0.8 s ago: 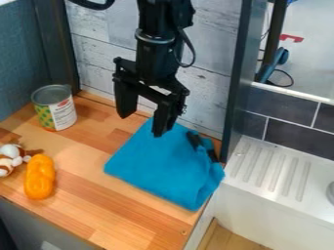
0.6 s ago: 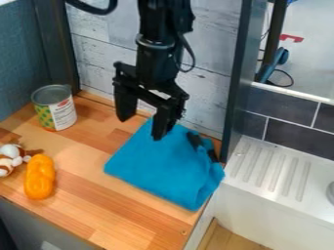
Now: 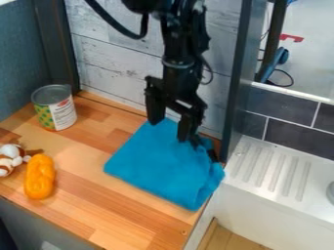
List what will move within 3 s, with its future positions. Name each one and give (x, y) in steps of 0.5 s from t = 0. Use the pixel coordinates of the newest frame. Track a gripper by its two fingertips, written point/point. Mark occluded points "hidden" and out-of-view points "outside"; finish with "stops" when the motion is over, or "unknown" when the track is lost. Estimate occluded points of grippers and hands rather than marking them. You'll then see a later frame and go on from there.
blue folded cloth: (167, 163) (165, 165) (155, 177) (145, 190) (133, 209) stops
black robot gripper: (154, 124)/(182, 141) (153, 142)/(178, 156) (142, 159)/(169, 173) (132, 175)/(159, 190) (119, 195)/(148, 211) (114, 174)/(145, 192) (110, 153)/(142, 173)

